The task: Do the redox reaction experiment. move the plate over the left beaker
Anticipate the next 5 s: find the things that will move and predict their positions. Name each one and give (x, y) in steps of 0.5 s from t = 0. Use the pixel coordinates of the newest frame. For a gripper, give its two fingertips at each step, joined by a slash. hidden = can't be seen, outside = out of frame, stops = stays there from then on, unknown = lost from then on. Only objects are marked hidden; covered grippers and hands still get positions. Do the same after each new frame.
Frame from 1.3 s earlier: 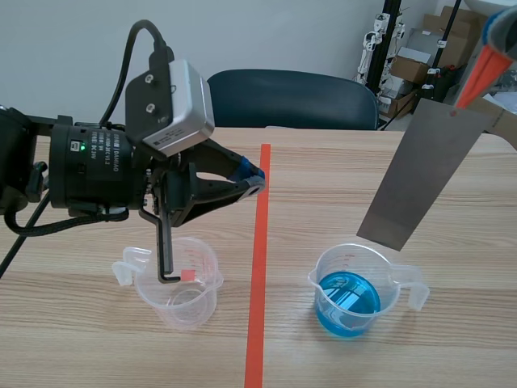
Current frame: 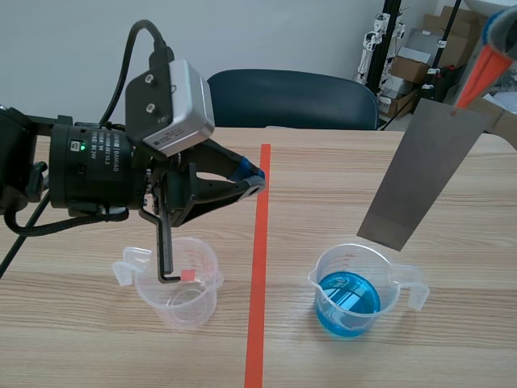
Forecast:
metal plate with orange loop: (420, 171) (401, 172) (374, 166) (339, 146) (308, 154) (270, 170) (229, 180) (203, 186) (176, 192) (164, 203) (154, 209)
robot's left gripper: (259, 185)/(259, 185) (252, 215)/(252, 215) (163, 263)/(163, 263) (86, 299)/(86, 299) (18, 355)/(18, 355) outside outside (48, 339)/outside (2, 379)/outside outside (8, 380)/outside
robot's right gripper: (510, 22)/(509, 21) (479, 40)/(479, 39) (434, 32)/(434, 32) (387, 15)/(387, 15) (337, 29)/(338, 29) (284, 37)/(285, 36) (212, 67)/(213, 67) (181, 67)/(182, 67) (156, 77)/(157, 77) (119, 94)/(120, 93) (122, 101)/(124, 100)

